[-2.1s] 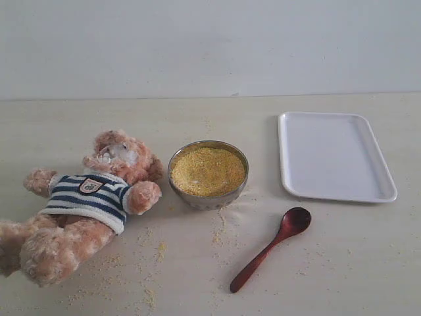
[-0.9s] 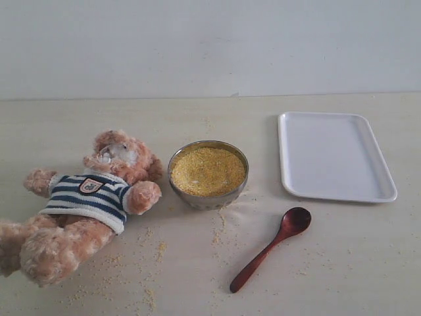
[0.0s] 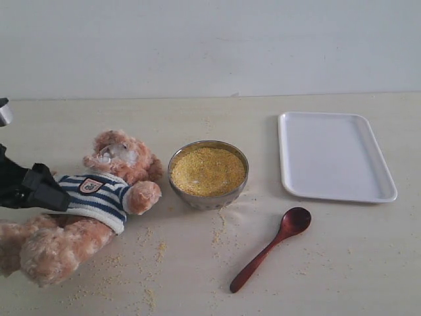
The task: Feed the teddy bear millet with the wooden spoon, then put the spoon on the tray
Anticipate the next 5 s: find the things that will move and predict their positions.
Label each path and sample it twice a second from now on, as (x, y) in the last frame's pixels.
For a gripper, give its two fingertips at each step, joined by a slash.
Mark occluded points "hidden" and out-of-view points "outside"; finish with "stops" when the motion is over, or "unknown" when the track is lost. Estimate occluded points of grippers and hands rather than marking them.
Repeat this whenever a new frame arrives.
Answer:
teddy bear in striped sweater: (82, 206) (89, 209) (93, 177) (86, 152) (57, 151) (52, 174) (48, 184) (52, 200) (69, 208) (74, 215) (78, 213)
robot's left gripper: (29, 200)/(72, 202) (48, 231)/(95, 219) (92, 191)/(101, 184) (97, 171)/(105, 165) (38, 171)/(50, 167) (30, 186)/(42, 181) (28, 202)/(40, 196) (32, 213)/(43, 207) (66, 221)/(76, 217) (72, 226)/(81, 222) (77, 223)/(85, 221)

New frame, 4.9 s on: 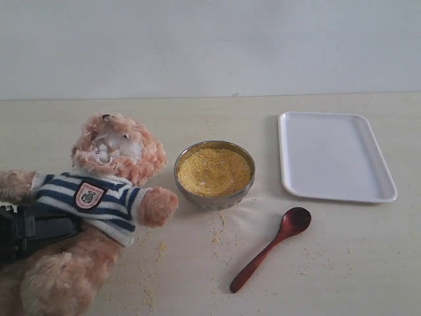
dark red wooden spoon: (274, 245) (274, 245) (274, 245) (274, 245) (274, 245) (274, 245) (275, 246) (276, 249) (285, 255) (293, 259) (294, 258)
robot's right gripper: outside (394, 177)/(395, 177) (354, 124)/(355, 123) (372, 96)/(373, 94) (256, 237)/(257, 236) (239, 268)/(242, 266) (224, 262)/(252, 250) (219, 275)/(246, 263) (224, 301)/(252, 289) (253, 286)/(281, 270) (270, 289)/(302, 283)

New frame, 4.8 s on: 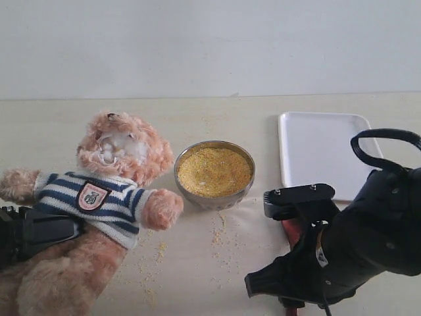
teddy bear in striped sweater: (79, 213) (81, 215) (81, 214) (82, 213) (82, 213) (80, 210) (75, 194) (69, 178) (66, 172) stops
dark red wooden spoon: (294, 259) (295, 257) (294, 257) (293, 257) (294, 258) (307, 249) (288, 192) (269, 134) (248, 123) (239, 137) (240, 146)
robot's left gripper: (81, 224)/(89, 222) (83, 224)/(91, 223) (84, 224)/(92, 223) (85, 224)/(93, 223) (86, 224)/(93, 223) (86, 224)/(93, 223) (83, 228)/(90, 225) (72, 190)/(79, 180) (65, 185)/(72, 175) stops
robot's right gripper: (279, 296)/(312, 289) (281, 288)/(313, 281) (282, 280)/(304, 277) (277, 278)/(299, 275) (284, 282)/(294, 280) (316, 271)/(325, 266) (380, 162)/(389, 155) (297, 89)/(302, 80) (262, 129)/(261, 120) (253, 158)/(253, 149) (261, 155)/(260, 146)

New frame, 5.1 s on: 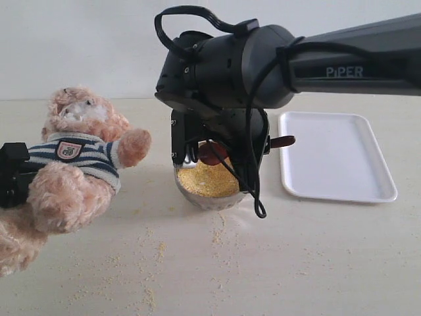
teddy bear in striped sweater: (66, 173) (66, 173) (66, 173) (66, 173) (66, 173) (66, 173) (66, 173) (66, 173) (71, 214) (90, 231) (94, 232)
dark red wooden spoon: (241, 147) (239, 158) (238, 169) (235, 172) (233, 170) (229, 183) (231, 184) (238, 176) (222, 148) (178, 147) (159, 164)
robot's left gripper: (64, 185)/(72, 175) (64, 185)/(72, 175) (64, 185)/(72, 175) (64, 185)/(72, 175) (64, 185)/(72, 175) (64, 185)/(72, 175) (64, 185)/(72, 175) (64, 185)/(72, 175) (66, 218)/(75, 208) (89, 248)/(97, 238) (90, 248)/(99, 240)
robot's right gripper: (262, 154)/(261, 145) (263, 159)/(262, 150) (259, 175)/(258, 166) (253, 179)/(254, 170) (250, 180)/(251, 170) (247, 198)/(249, 189) (251, 192)/(253, 184) (256, 193)/(261, 186) (242, 164)/(247, 157) (205, 163)/(212, 157) (175, 182)/(181, 174)

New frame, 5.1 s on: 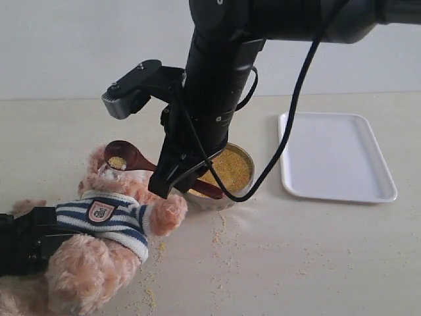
dark red wooden spoon: (157, 168) (159, 163) (159, 150) (160, 151) (158, 144) (166, 123) (249, 138) (244, 153) (239, 168) (234, 181) (230, 185)
robot's right gripper: (177, 188)/(182, 180) (183, 178)/(186, 169) (185, 158)/(186, 148) (187, 159)/(187, 148) (185, 150)/(184, 139) (191, 131)/(192, 120) (269, 148)/(271, 139) (272, 165)/(273, 156) (261, 182)/(262, 173) (254, 191)/(256, 182) (249, 197)/(251, 188)

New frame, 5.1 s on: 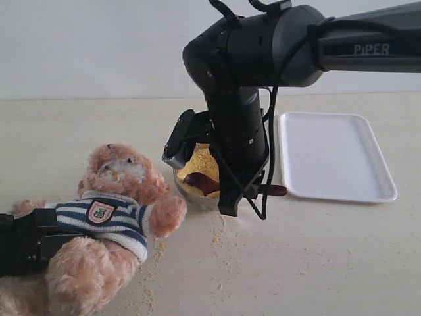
dark red wooden spoon: (230, 186) (231, 184) (230, 184) (232, 181) (218, 162) (193, 153) (172, 171) (162, 167) (154, 164) (154, 159) (159, 152)
robot's right gripper: (249, 197)/(251, 188) (248, 197)/(251, 189) (246, 199)/(250, 191) (251, 198)/(257, 192) (232, 184)/(239, 179) (173, 160)/(183, 158) (180, 192)/(188, 187) (171, 186)/(177, 178) (175, 183)/(179, 174) (178, 169)/(180, 159) (189, 161)/(190, 150)

